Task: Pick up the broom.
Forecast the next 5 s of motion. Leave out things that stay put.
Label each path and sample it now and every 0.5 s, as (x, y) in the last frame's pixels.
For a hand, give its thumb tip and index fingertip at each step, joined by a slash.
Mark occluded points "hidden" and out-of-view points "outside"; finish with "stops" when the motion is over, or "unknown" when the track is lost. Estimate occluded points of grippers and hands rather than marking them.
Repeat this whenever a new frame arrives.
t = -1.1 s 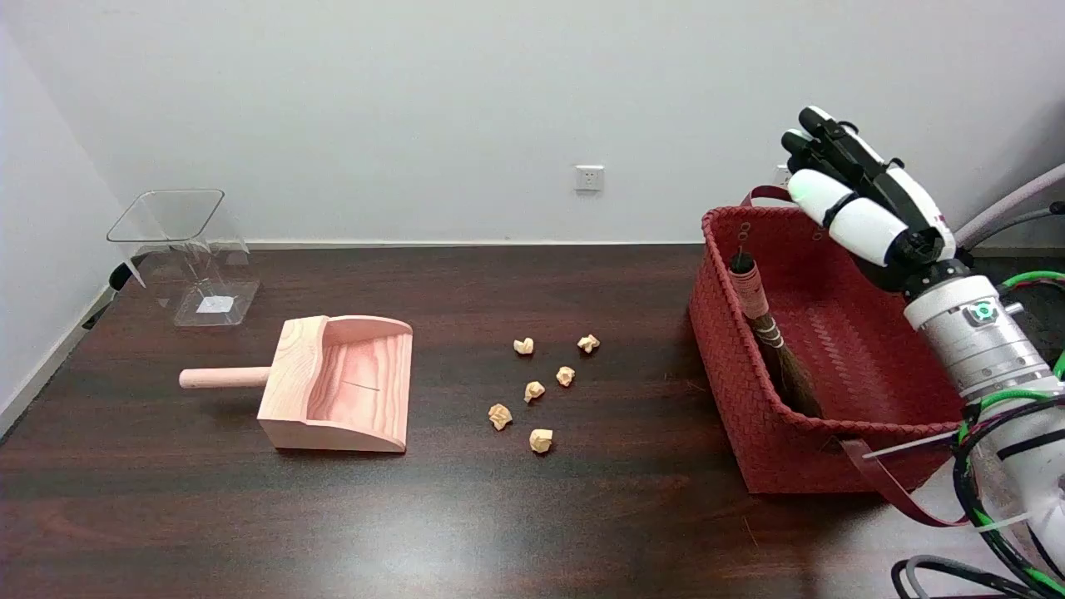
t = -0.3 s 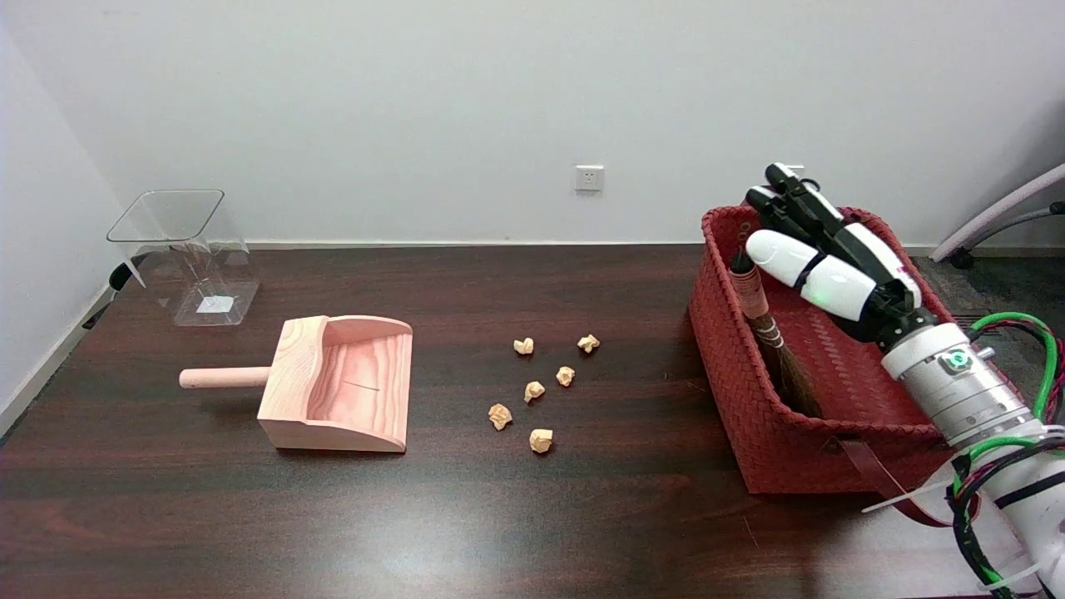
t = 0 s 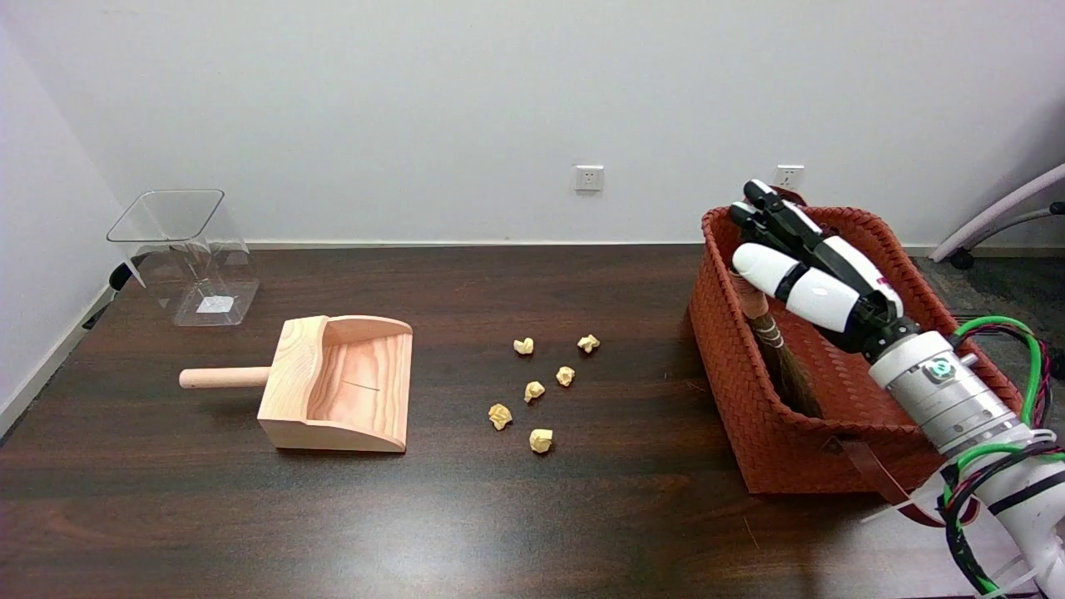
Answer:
small brown straw broom: (779, 348) (779, 348) (779, 348) (777, 352) (796, 372) (836, 380) (849, 350) (863, 319) (863, 284) (855, 243) (840, 204)
red woven basket: (837, 354) (837, 354) (837, 354) (837, 355) (860, 375) (893, 403) stops
white and black robot hand: (737, 255)/(734, 211) (730, 271)/(730, 225) (727, 281)/(730, 235) (717, 287)/(714, 251) (708, 290)/(718, 286) (709, 282)/(751, 315) (726, 248)/(768, 285) (744, 213)/(785, 254) (775, 164)/(805, 212) (810, 97)/(829, 148) (833, 34)/(848, 96)

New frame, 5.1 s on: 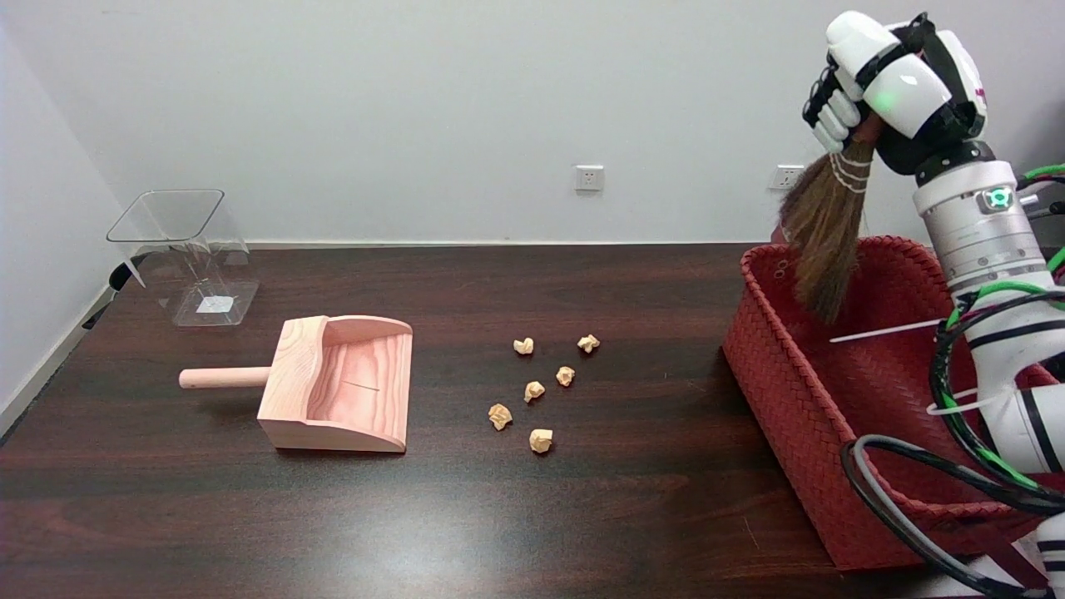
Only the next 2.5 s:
small brown straw broom: (837, 196) (790, 163) (741, 166) (702, 181) (678, 203) (667, 213)
white and black robot hand: (837, 22)/(852, 86) (805, 0)/(827, 47) (753, 0)/(774, 49) (697, 7)/(720, 65) (637, 37)/(665, 98) (602, 65)/(634, 120)

